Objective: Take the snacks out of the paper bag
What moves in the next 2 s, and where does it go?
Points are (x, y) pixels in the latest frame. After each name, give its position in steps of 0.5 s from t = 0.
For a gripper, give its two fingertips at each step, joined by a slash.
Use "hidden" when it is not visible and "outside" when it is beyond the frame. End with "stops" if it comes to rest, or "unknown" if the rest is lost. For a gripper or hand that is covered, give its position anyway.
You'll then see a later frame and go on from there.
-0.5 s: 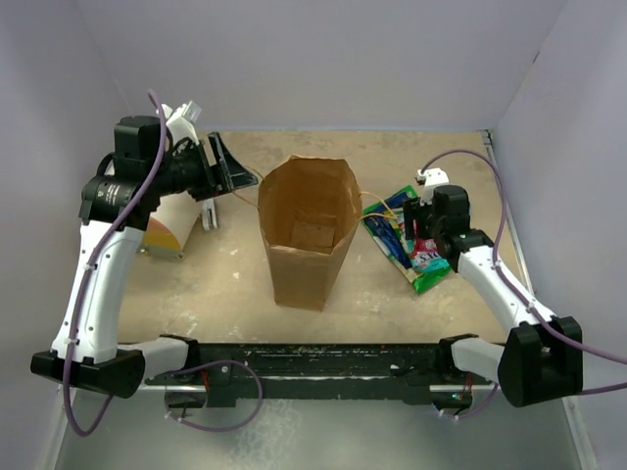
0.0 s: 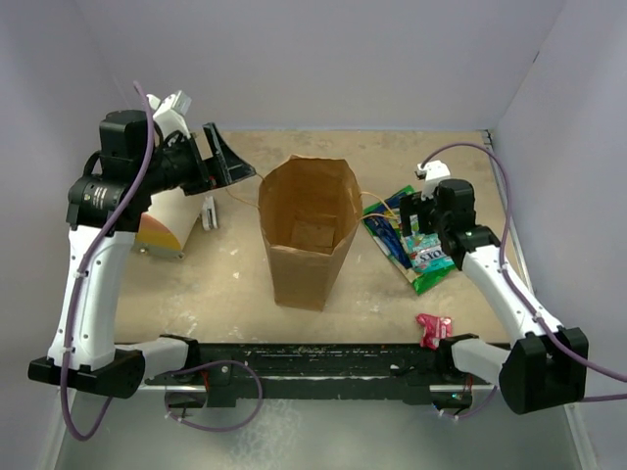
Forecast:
robot's left gripper: (226, 177)/(253, 169) (193, 137)/(228, 135) (125, 125)/(171, 130) (115, 136)/(162, 139) unknown
robot's right gripper: (403, 219)/(436, 210) (431, 126)/(475, 127) (527, 126)/(584, 127) (502, 140)/(557, 143) unknown

